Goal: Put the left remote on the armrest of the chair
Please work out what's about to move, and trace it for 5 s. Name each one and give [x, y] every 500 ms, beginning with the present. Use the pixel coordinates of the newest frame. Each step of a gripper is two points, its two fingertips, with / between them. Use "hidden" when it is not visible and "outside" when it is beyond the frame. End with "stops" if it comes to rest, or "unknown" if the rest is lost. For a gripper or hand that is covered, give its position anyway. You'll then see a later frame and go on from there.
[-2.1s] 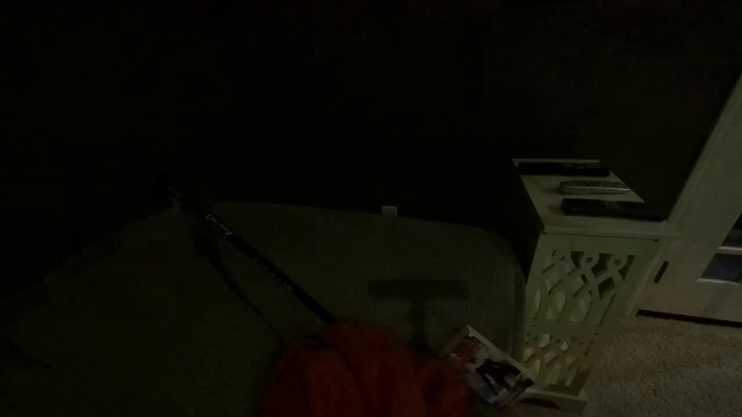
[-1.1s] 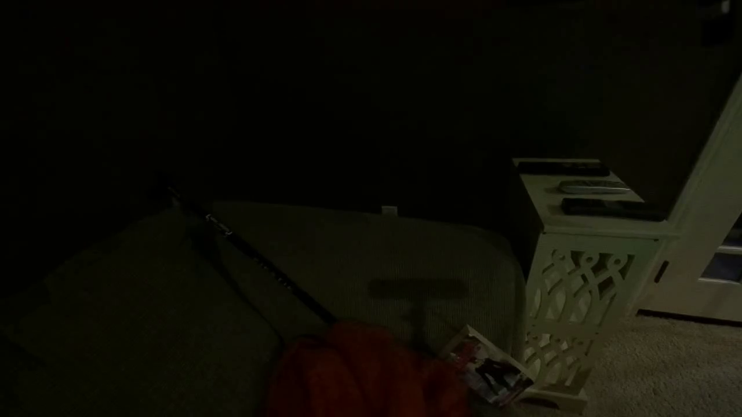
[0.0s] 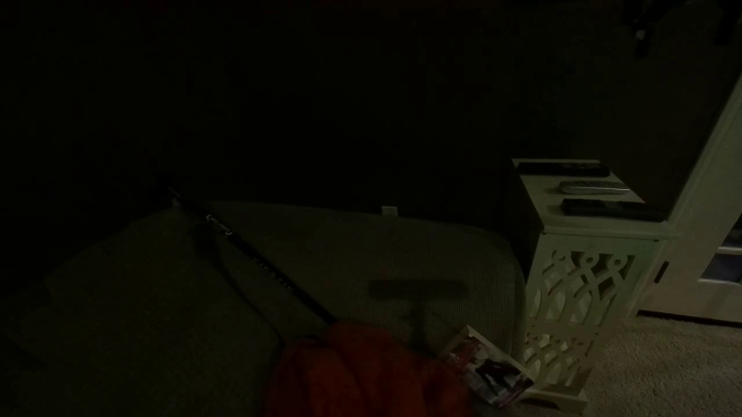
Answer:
gripper: [719, 44]/[645, 56] [728, 68]/[678, 77] [692, 100]/[648, 111] [684, 114]/[659, 123] [680, 127]/[665, 135] [640, 141]/[639, 151] [627, 178]/[628, 189] [620, 185]/[621, 197] [598, 190]/[602, 206] [591, 201]/[594, 218] [590, 206]/[592, 216]

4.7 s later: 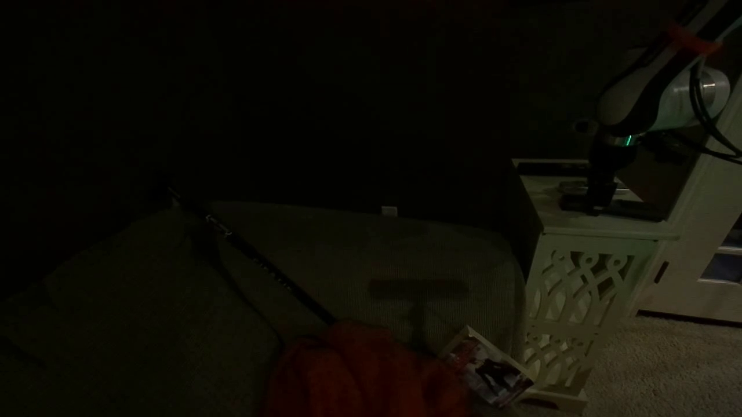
black remote control: [612, 209] [613, 213] [589, 210] [564, 207] [490, 203] [490, 212] [485, 217] [477, 222] [478, 235] [475, 243] [460, 245]
gripper: [588, 202]/[591, 216] [588, 211]/[593, 220] [539, 203]/[550, 212] [537, 204]/[546, 211] [472, 200]/[468, 203] [475, 210]/[464, 211] [473, 209]/[460, 209] [464, 207]/[446, 205] [486, 223]/[466, 220] [486, 233]/[465, 230] [470, 239]/[450, 236]

